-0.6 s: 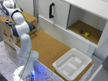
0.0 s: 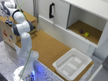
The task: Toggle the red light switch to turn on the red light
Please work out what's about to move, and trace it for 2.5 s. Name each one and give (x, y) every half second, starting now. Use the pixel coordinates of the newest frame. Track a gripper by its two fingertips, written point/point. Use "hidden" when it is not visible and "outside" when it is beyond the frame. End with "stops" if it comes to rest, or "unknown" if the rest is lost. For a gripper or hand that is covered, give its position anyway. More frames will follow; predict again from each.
gripper: (9, 17)/(9, 17) (9, 17)/(8, 17) (8, 17)/(8, 17) (7, 12)/(6, 12) (9, 10)/(5, 13) (10, 10)/(5, 12)

